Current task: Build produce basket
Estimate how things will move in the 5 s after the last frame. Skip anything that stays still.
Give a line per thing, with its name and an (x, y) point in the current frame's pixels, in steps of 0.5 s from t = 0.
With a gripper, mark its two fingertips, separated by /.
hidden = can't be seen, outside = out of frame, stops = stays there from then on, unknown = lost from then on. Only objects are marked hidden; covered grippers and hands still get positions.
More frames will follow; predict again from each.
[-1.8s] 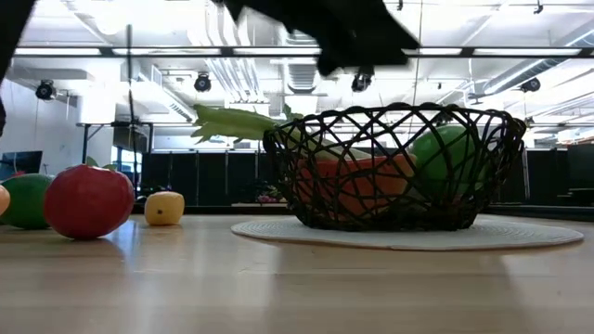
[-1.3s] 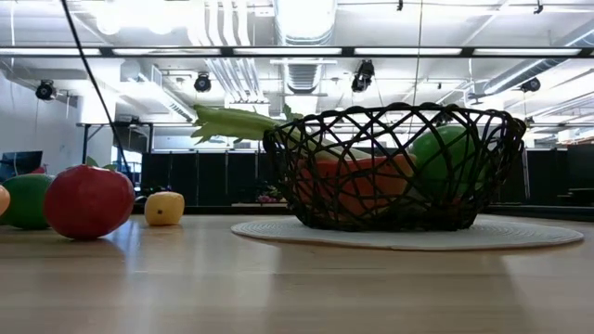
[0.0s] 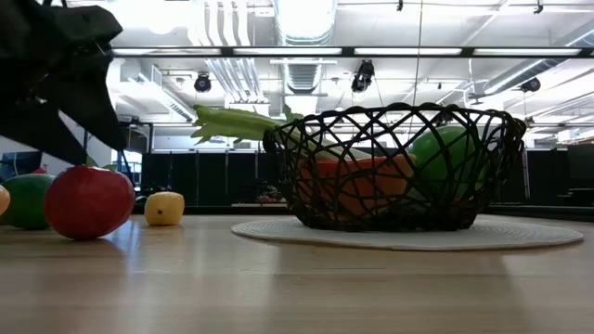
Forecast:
red pomegranate: (89, 201) (86, 202) (45, 200) (0, 197) hidden (7, 196) (42, 199) (77, 202) (106, 202) (117, 202) (115, 202)
robot's left gripper: (90, 161)/(121, 146) (93, 192)/(124, 179) (104, 166)/(118, 154) (96, 114)/(94, 107) outside outside outside (40, 187)/(42, 160) (102, 169)/(103, 151) (132, 162)/(136, 148) (136, 197)/(139, 194)

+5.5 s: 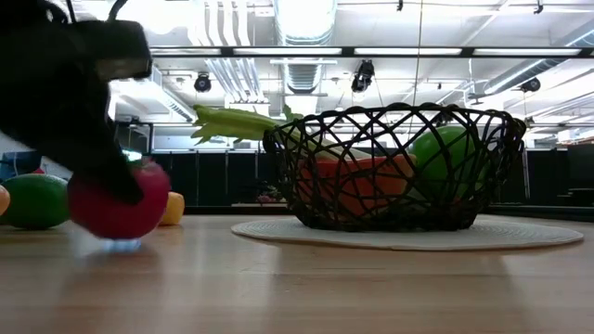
red pomegranate: (119, 198) (258, 81) (369, 109) (384, 153) stops
orange mango: (0, 199) (0, 199) (0, 199) (0, 199) (0, 199) (0, 199) (0, 199) (0, 199) (0, 202) (0, 205) (58, 76)
robot's left gripper: (138, 198)/(139, 198) (283, 12)/outside (368, 128)/(392, 116) (372, 156)/(403, 146) (372, 150)/(400, 133) (342, 122)/(367, 113) (264, 84)/(283, 90) (26, 80)/(21, 80) outside outside (10, 121)/outside

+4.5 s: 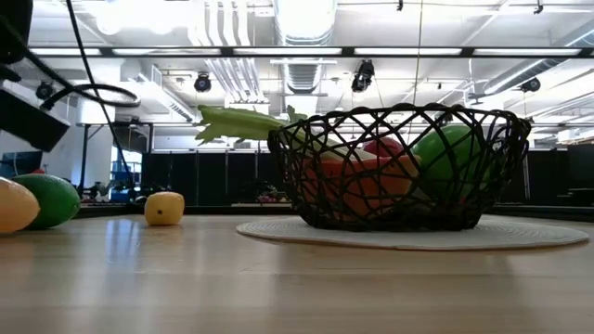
red pomegranate: (382, 157) (382, 157) (381, 157) (381, 158) (367, 158) stops
orange mango: (0, 205) (58, 76) (191, 99) (324, 122) (325, 139) (324, 137) hidden hidden hidden hidden hidden
black wire basket: (398, 168) (398, 168) (397, 168) (396, 168) (382, 167) stops
round white placemat: (412, 232) (412, 232) (412, 232) (411, 232) (395, 233) stops
celery stalk: (281, 135) (281, 135) (281, 135) (280, 135) (267, 132) stops
robot's left gripper: outside (10, 121)/outside (324, 80)/(336, 65) (308, 138)/(326, 132) (301, 152)/(322, 143) (300, 121)/(323, 108) (300, 135)/(319, 131) (326, 108)/(339, 105) (230, 68)/(239, 68) (107, 105)/(117, 113) (34, 152)/(49, 165)

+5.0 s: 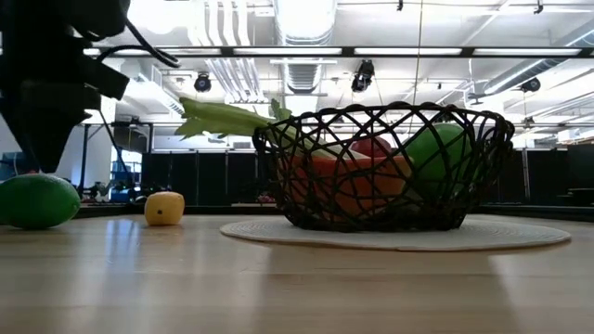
green avocado: (35, 201) (44, 201) (71, 200) (178, 33) (394, 9) (479, 22) (491, 54) (497, 12) (477, 41) (451, 93) (449, 137)
celery stalk: (267, 132) (267, 132) (267, 129) (263, 116) (262, 113) (262, 113) (262, 113) (264, 118) (265, 119) (265, 119) (271, 119)
robot's left gripper: (34, 152)/(49, 165) (38, 187)/(31, 211) (58, 203)/(50, 223) (181, 88)/(171, 36) (410, 49)/outside (482, 81)/outside (489, 102)/(550, 17) (452, 71)/outside outside outside outside
robot's right gripper: outside outside outside outside outside outside (541, 121)/(410, 71) (528, 101)/(449, 68) outside/(553, 62) (438, 86)/(437, 86) (434, 167)/(434, 172)

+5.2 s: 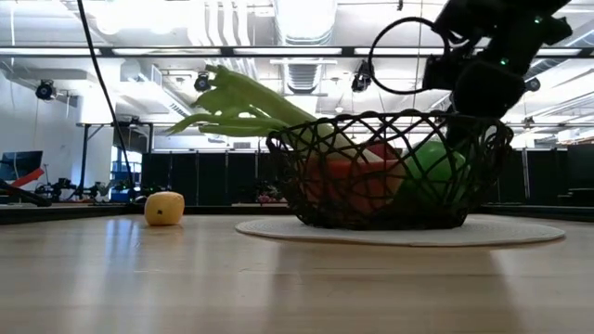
yellow pear: (164, 209) (164, 209) (164, 209) (164, 209) (167, 209) (156, 207) (231, 138) (329, 53) (467, 16) (464, 45) hidden
robot's left gripper: outside outside (216, 4)/outside (113, 145)/(149, 140) (164, 188)/(197, 185) (151, 210)/(173, 212) (120, 159)/(137, 158) (273, 10)/outside (458, 61)/outside (452, 76)/(487, 6) outside
robot's right gripper: (434, 178)/(431, 180) (423, 127)/(419, 138) (508, 35)/(466, 67) outside/(539, 59) outside/(543, 41) outside/(543, 46) outside/(562, 79) outside (572, 113)/(449, 33) (486, 170)/(416, 103) outside/(585, 182)

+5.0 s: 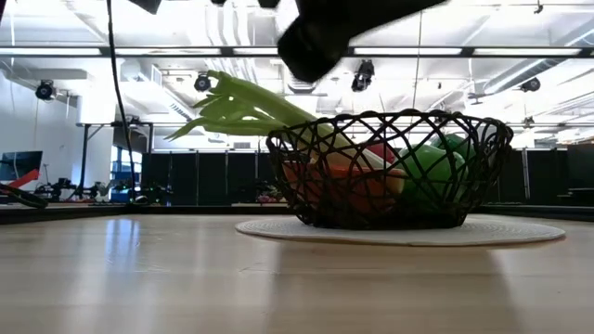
green avocado: (448, 156) (448, 156) (459, 156) (467, 156) stops
yellow pear: hidden (394, 42) (392, 108) (389, 157) stops
celery stalk: (276, 122) (276, 122) (289, 133) (299, 141) stops
robot's left gripper: outside (266, 25)/outside (255, 82)/(275, 49) (254, 85)/(276, 51) (254, 83)/(278, 50) (261, 77)/(288, 53) (298, 102)/(299, 101) (214, 58)/(214, 58) (163, 68)/(163, 68) (148, 80)/(148, 80) (141, 80)/(141, 80)
robot's right gripper: outside/(585, 182) (429, 49)/(414, 46) (374, 170)/(372, 171) (383, 176)/(375, 175) (432, 110)/(417, 121) (566, 77)/(504, 103) (545, 82)/(526, 89) (498, 83)/(498, 83) (534, 78)/(534, 78) (482, 107)/(482, 107) (483, 114)/(483, 114)

